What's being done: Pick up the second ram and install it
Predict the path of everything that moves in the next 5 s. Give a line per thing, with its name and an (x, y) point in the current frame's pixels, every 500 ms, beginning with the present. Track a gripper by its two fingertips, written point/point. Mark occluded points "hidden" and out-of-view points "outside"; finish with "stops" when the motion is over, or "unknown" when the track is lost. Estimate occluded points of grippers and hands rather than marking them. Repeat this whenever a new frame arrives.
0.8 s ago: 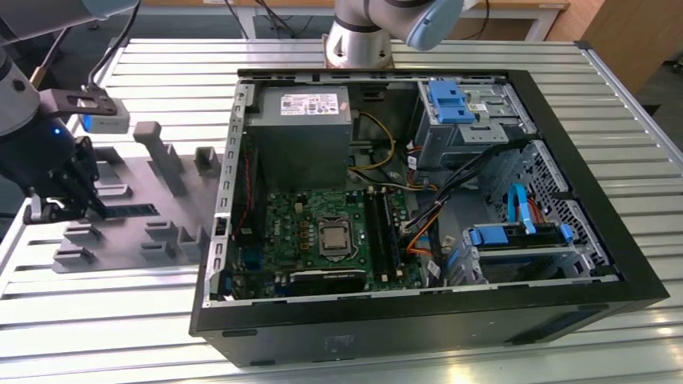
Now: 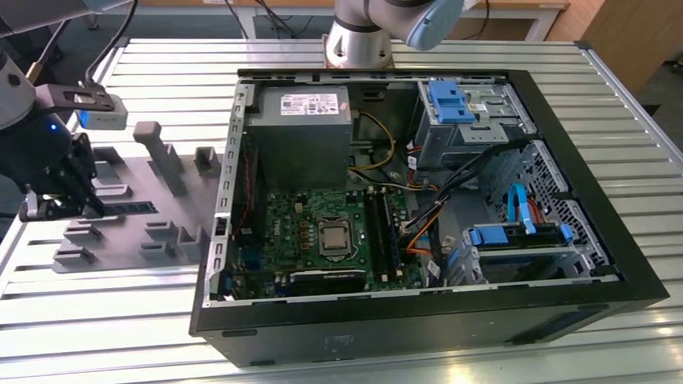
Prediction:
RAM stick with black chips: (104, 211) (102, 210) (100, 208) (99, 207) (98, 205) (97, 204) (96, 203) (95, 202) stops
gripper: (99, 214)/(98, 216) (98, 212)/(97, 215) (97, 211)/(96, 214) (96, 210)/(95, 213) (94, 209)/(93, 211) (93, 208)/(92, 210) (92, 207)/(91, 209) (91, 206)/(90, 208) stops

